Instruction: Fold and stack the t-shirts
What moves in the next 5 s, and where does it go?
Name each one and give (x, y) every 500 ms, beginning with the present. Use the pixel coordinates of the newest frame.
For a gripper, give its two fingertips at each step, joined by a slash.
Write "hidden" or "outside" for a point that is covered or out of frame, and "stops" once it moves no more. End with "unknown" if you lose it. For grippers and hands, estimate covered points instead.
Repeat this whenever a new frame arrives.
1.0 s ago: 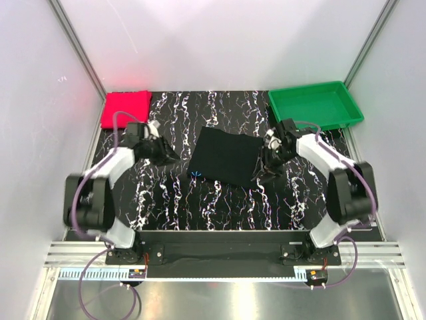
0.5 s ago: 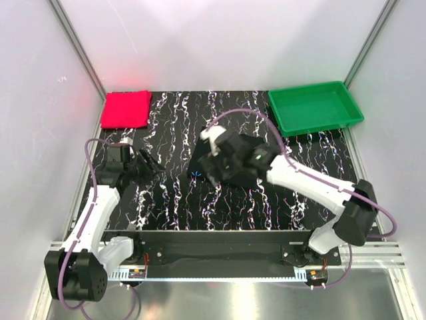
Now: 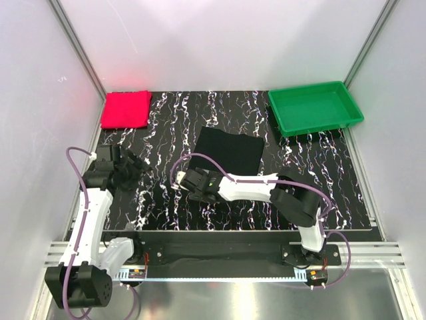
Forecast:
folded black t-shirt: (227, 157) (227, 157) (228, 159) (230, 163) (231, 166) (231, 168) (216, 161) (181, 139) (151, 113) (143, 108) (140, 103)
robot's left gripper: (139, 184)/(152, 169) (136, 191)/(148, 173) (137, 190)/(148, 173) (160, 171)/(168, 153) (195, 168)/(203, 152) (206, 157)/(212, 144) (201, 148)/(202, 148) (172, 114)/(173, 114) (150, 90)/(151, 90) (142, 86)/(142, 85) (137, 78)/(138, 78)
robot's right gripper: (213, 192)/(216, 176) (208, 183)/(210, 170) (211, 173)/(211, 172) (217, 173)/(217, 172) (221, 169)/(221, 168) (222, 167)/(222, 166) (232, 171)/(247, 151) (250, 175)/(270, 157) (251, 169)/(269, 152) (249, 164)/(267, 148) (250, 163)/(268, 147)

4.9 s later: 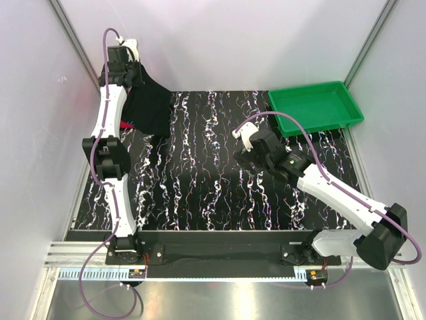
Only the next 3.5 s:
folded black t-shirt: (140, 103) (136, 100) (132, 101) (131, 104) (131, 108) stops
robot's left gripper: (138, 79)/(139, 79) (134, 74)/(135, 74) (129, 79)/(129, 79) (123, 80)/(123, 80) (101, 85)/(120, 81) (139, 93)/(160, 90) (182, 185)/(193, 182) (184, 190)/(175, 194)
robot's right gripper: (250, 163)/(268, 147) (252, 162)/(270, 146) (250, 162)/(268, 147) (247, 162)/(264, 147) (245, 164)/(262, 149) (248, 165)/(270, 155) (262, 183)/(278, 190) (255, 197)/(261, 211)

